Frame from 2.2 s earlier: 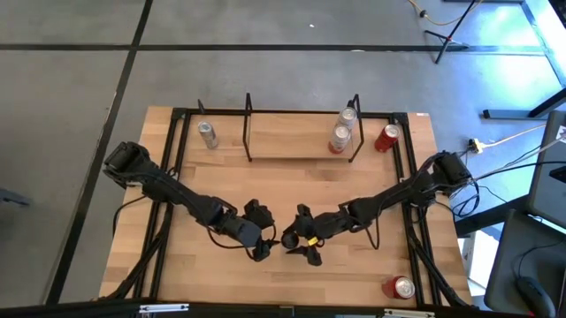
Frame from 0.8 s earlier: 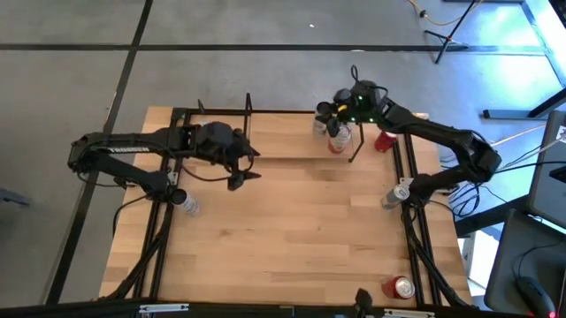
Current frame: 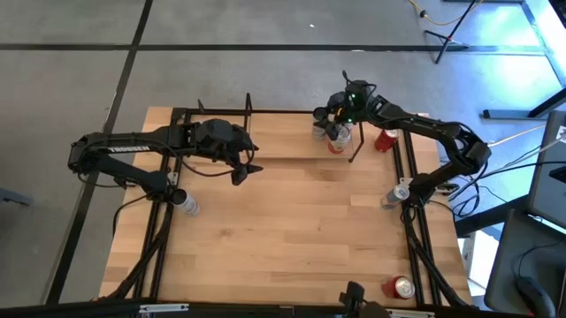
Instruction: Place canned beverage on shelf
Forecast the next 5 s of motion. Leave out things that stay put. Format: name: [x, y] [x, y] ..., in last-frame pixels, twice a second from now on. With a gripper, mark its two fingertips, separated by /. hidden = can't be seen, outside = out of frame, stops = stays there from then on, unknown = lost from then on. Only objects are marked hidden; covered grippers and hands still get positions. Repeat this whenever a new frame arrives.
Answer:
white can with black lid: [185, 201] [185, 201] [185, 201] [185, 201] [185, 201] [185, 201] [189, 203] [207, 204] [242, 199] [258, 201] [258, 201]
robot's left gripper: [259, 150]/[263, 168] [259, 150]/[263, 168] [249, 171]/[252, 186] [191, 177]/[199, 192] [178, 181]/[183, 198] [176, 188]/[179, 206] [186, 195]/[188, 210] [205, 194]/[206, 207] [247, 188]/[245, 201] [261, 192]/[257, 207] [259, 183]/[254, 202]
robot's right gripper: [314, 123]/[319, 112] [315, 116]/[321, 102] [302, 132]/[305, 116] [290, 163]/[293, 145] [288, 167]/[292, 150] [288, 166]/[292, 149] [288, 166]/[292, 148] [288, 173]/[291, 156] [299, 187]/[301, 168] [305, 193]/[308, 175] [303, 192]/[305, 174]

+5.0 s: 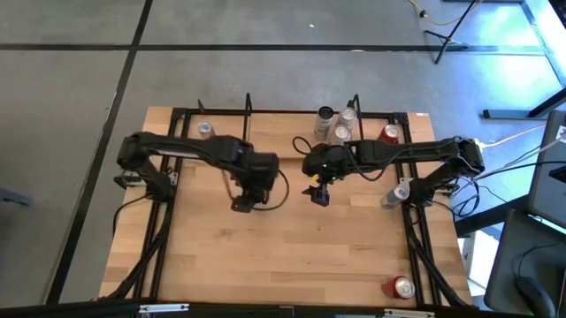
white can with black lid: [258, 201] [258, 201] [258, 201] [258, 201] [258, 201] [262, 196] [279, 176] [303, 148] hidden hidden [320, 135]
robot's left gripper: [259, 183]/[254, 202] [229, 177]/[231, 196] [235, 188]/[240, 204] [240, 189]/[245, 205] [242, 185]/[248, 201] [244, 181]/[251, 196] [245, 189]/[248, 205] stops
robot's right gripper: [303, 192]/[305, 174] [284, 188]/[285, 170] [267, 186]/[268, 167] [259, 194]/[260, 176] [253, 203]/[254, 185] [255, 204]/[257, 186] [264, 188]/[264, 175] [298, 144]/[301, 132] [311, 139]/[315, 128] [313, 139]/[318, 124] [315, 137]/[322, 120]

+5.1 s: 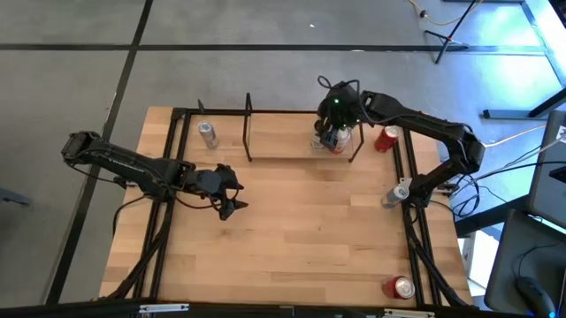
slim silver and blue can: [395, 196] [395, 196] [395, 196] [395, 196] [395, 196] [395, 196] [395, 196] [383, 198] [354, 193] [326, 187] [306, 182]
robot's right gripper: [316, 134]/[323, 117] [299, 138]/[306, 119] [323, 172]/[328, 152] [372, 176]/[382, 159] [387, 186]/[399, 171] [393, 195]/[403, 179] [395, 199]/[405, 183] [388, 199]/[393, 190] [343, 181]/[346, 171] [314, 181]/[316, 171] [312, 184]/[313, 170]

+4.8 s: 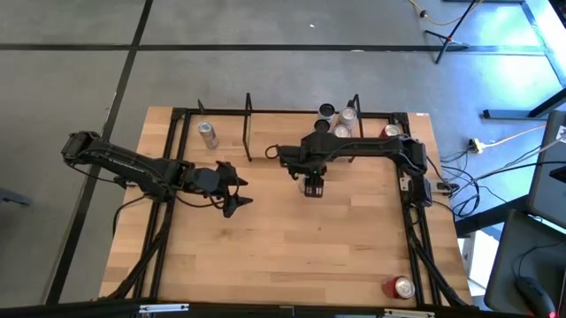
slim silver and blue can: [309, 183] [307, 181] [307, 181] [307, 181] [306, 177] [299, 158] [296, 137] [296, 124] stops
robot's left gripper: [248, 185]/[253, 200] [248, 184]/[253, 200] [248, 184]/[253, 199] [248, 184]/[253, 199] [248, 184]/[253, 199] [248, 184]/[253, 199] [248, 184]/[253, 199] [249, 184]/[253, 199] [249, 184]/[253, 199] [249, 183]/[254, 198] [245, 173]/[251, 188]
robot's right gripper: [314, 182]/[316, 172] [307, 188]/[309, 167] [309, 178]/[311, 157] [311, 183]/[316, 165] [303, 183]/[309, 167] [298, 173]/[301, 163] [291, 135]/[294, 124] [293, 125]/[296, 115] [292, 127]/[295, 118] [290, 131]/[296, 113] [296, 123]/[302, 104]

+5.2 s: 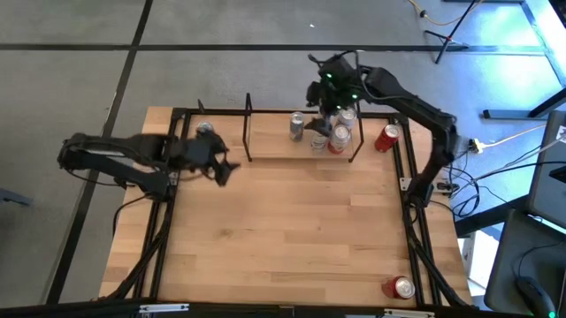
slim silver and blue can: [208, 135] [208, 135] [208, 135] [208, 135] [221, 161] [234, 186] [245, 207] stops
robot's left gripper: [231, 151]/[241, 164] [197, 122]/[215, 124] [197, 126]/[215, 126] [199, 129]/[213, 130] [204, 137]/[212, 144] [232, 172]/[233, 183] [244, 199]/[242, 212] [247, 201]/[246, 214] [248, 198]/[247, 218] [233, 187]/[243, 205] [227, 201]/[244, 212]
robot's right gripper: [304, 127]/[307, 107] [325, 141]/[327, 120] [327, 147]/[327, 125] [324, 144]/[324, 122] stops

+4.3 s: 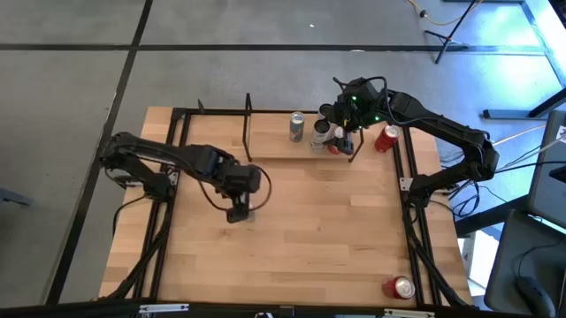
slim silver and blue can: [248, 210] [248, 210] [248, 210] hidden hidden [272, 189] [289, 145] [298, 134] [303, 132] [304, 130] [298, 134]
robot's left gripper: [244, 190]/[247, 211] [229, 197]/[243, 209] [228, 198]/[246, 209] [239, 197]/[256, 208] [240, 202]/[253, 212] [260, 184]/[265, 194] [277, 134]/[282, 144] [289, 124]/[293, 135] [295, 122]/[299, 133] [298, 118]/[302, 129] [299, 118]/[303, 130]
robot's right gripper: [323, 143]/[324, 122] [323, 143]/[324, 122] [324, 143]/[324, 121] [324, 143]/[324, 121] [324, 143]/[324, 122] [333, 139]/[334, 116] [339, 135]/[343, 112] [334, 134]/[338, 111] [319, 135]/[319, 132] [315, 136]/[315, 134] [306, 144]/[306, 141]

